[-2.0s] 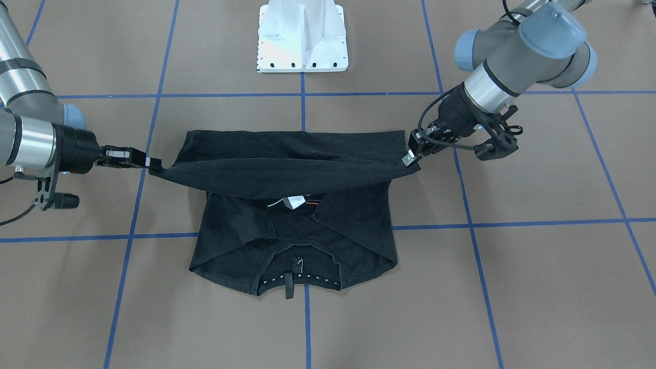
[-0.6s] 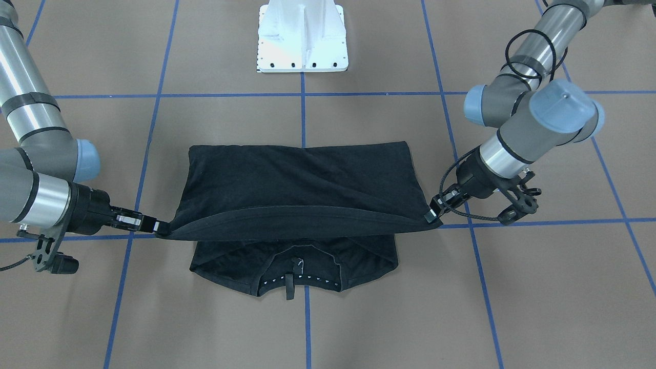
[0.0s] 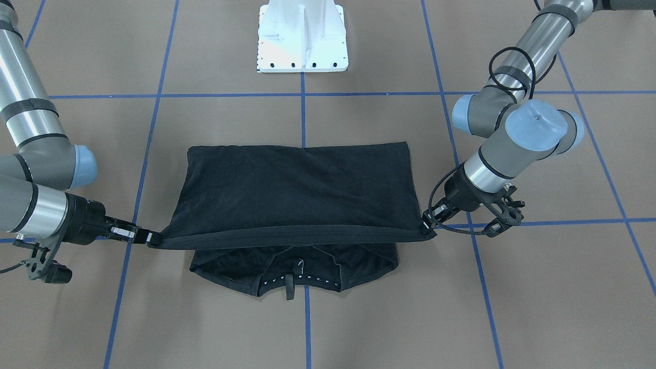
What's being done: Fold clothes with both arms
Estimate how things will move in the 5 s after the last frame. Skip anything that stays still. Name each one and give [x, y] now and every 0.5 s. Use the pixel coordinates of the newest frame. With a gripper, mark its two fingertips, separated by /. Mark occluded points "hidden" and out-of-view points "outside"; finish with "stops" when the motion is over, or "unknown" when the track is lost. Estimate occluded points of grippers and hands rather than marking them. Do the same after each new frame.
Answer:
robot's left gripper: [423, 231]/[422, 231] [423, 233]/[423, 233] [416, 235]/[415, 235] [417, 239]/[416, 239] [422, 242]/[422, 242] [424, 243]/[424, 244] [424, 243]/[424, 244] [421, 243]/[420, 243] [420, 242]/[418, 243] [435, 235]/[412, 247] [441, 234]/[415, 247]
robot's right gripper: [162, 239]/[161, 238] [159, 245]/[159, 245] [165, 249]/[164, 249] [166, 252]/[165, 251] [155, 257]/[154, 257] [154, 258]/[153, 257] [152, 258]/[152, 258] [156, 257]/[155, 257] [160, 256]/[158, 255] [165, 260]/[143, 250] [173, 236]/[148, 226]

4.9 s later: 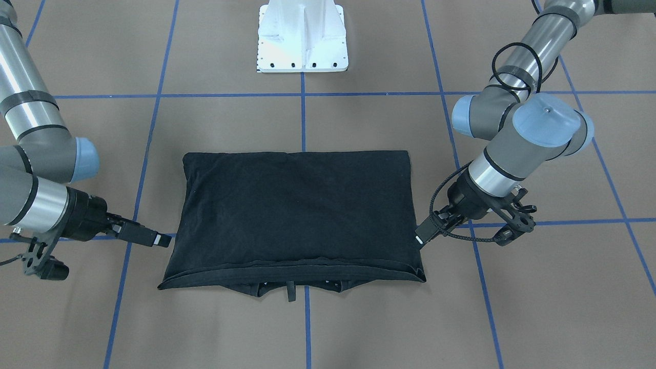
black T-shirt: [295, 220] [295, 220] [295, 220] [294, 218] [293, 214] [291, 209] [291, 198] [292, 179] [293, 161] stops
robot's left gripper: [440, 235]/[415, 247] [440, 228]/[413, 239] [435, 213]/[407, 222] [433, 202]/[404, 210] [433, 202]/[405, 209] [437, 203]/[408, 211] [442, 204]/[414, 213] [448, 205]/[421, 215] [447, 205]/[420, 215] [446, 197]/[420, 206] [427, 184]/[401, 193]
robot's right gripper: [170, 243]/[145, 234] [192, 206]/[169, 195] [192, 183]/[170, 170] [200, 167]/[178, 156] [201, 166]/[185, 158] [196, 148]/[196, 147] [216, 92]/[215, 92] [255, 48]/[254, 48] [265, 37]/[253, 40] [259, 52]/[233, 58] [237, 79]/[211, 84]

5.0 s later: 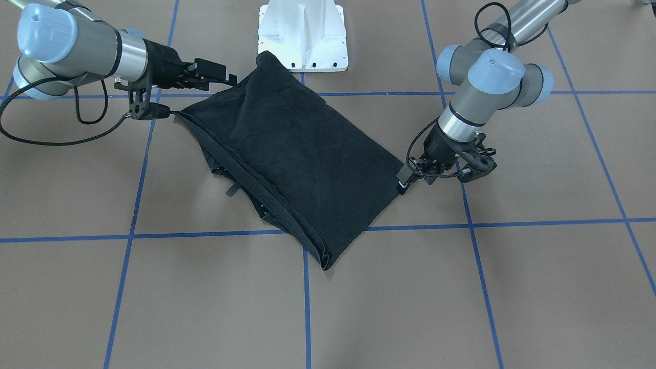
black T-shirt: [293, 160] [293, 160] [293, 160] [293, 160] [293, 160] [293, 160] [298, 166] [304, 175] [307, 190] [308, 207] [308, 209]
robot's left gripper: [426, 184]/[400, 193] [428, 181]/[403, 191] [421, 175]/[395, 184] [417, 173]/[393, 181] [410, 176]/[396, 181] [402, 178]/[402, 178] [409, 187]/[409, 187] [409, 216]/[409, 216] [393, 256]/[392, 256] [384, 282]/[383, 283] [373, 293]/[372, 293]
robot's right gripper: [235, 80]/[210, 86] [229, 89]/[204, 94] [228, 92]/[203, 97] [226, 93]/[202, 98] [226, 94]/[201, 98] [224, 95]/[200, 99] [223, 98]/[199, 102] [219, 106]/[195, 110] [210, 114]/[187, 117] [205, 118]/[183, 121] [204, 123]/[182, 124]

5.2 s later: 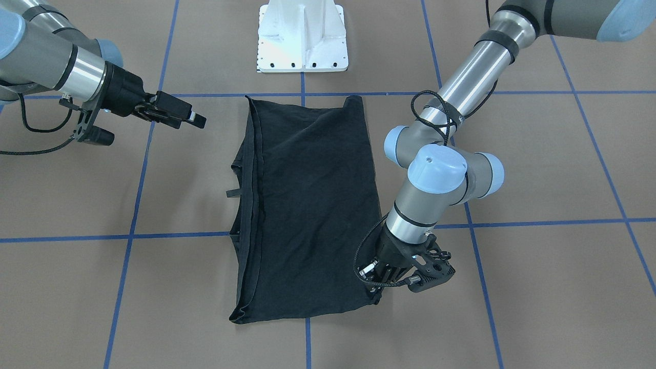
robot's left gripper: [372, 296]/[371, 296] [379, 289]/[349, 295] [406, 263]/[371, 266] [442, 235]/[407, 235] [461, 216]/[425, 215] [470, 208]/[435, 207] [471, 206]/[436, 205] stops
robot's right gripper: [204, 123]/[182, 124] [207, 122]/[184, 126] [217, 128]/[192, 137] [223, 139]/[194, 151] [236, 129]/[202, 139] [246, 114]/[212, 124] [263, 105]/[230, 114] [265, 111]/[233, 119] [266, 115]/[234, 122] [260, 120]/[228, 127] [248, 125]/[216, 131]

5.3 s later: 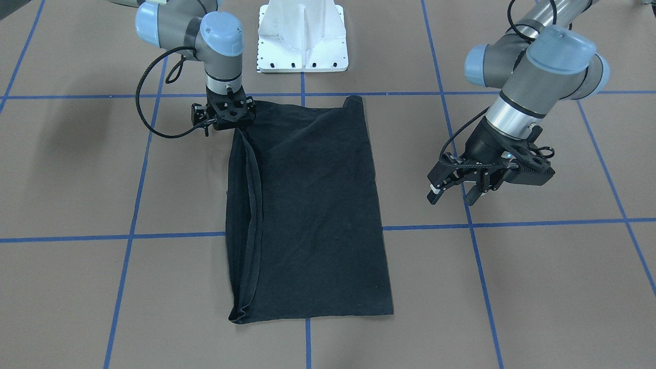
robot's right gripper: [238, 129]/[205, 135] [225, 132]/[190, 138] [233, 130]/[197, 138] [261, 148]/[226, 156] [264, 161]/[229, 168] [257, 161]/[223, 168] [249, 162]/[215, 168] [228, 168]/[192, 175] [218, 165]/[182, 173] [223, 165]/[185, 173] [248, 173]/[211, 182]

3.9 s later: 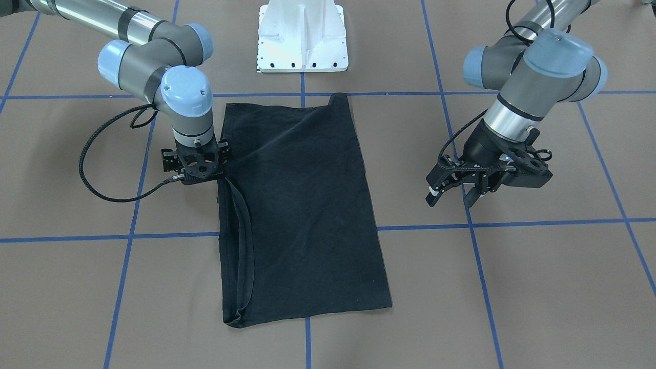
robot's right gripper: [219, 166]/[183, 173] [219, 165]/[182, 173] [243, 169]/[206, 178] [253, 187]/[216, 197] [249, 197]/[214, 208] [245, 206]/[209, 217] [234, 211]/[197, 223] [215, 216]/[177, 228] [210, 216]/[170, 230] [225, 219]/[185, 233] [232, 233]/[194, 247]

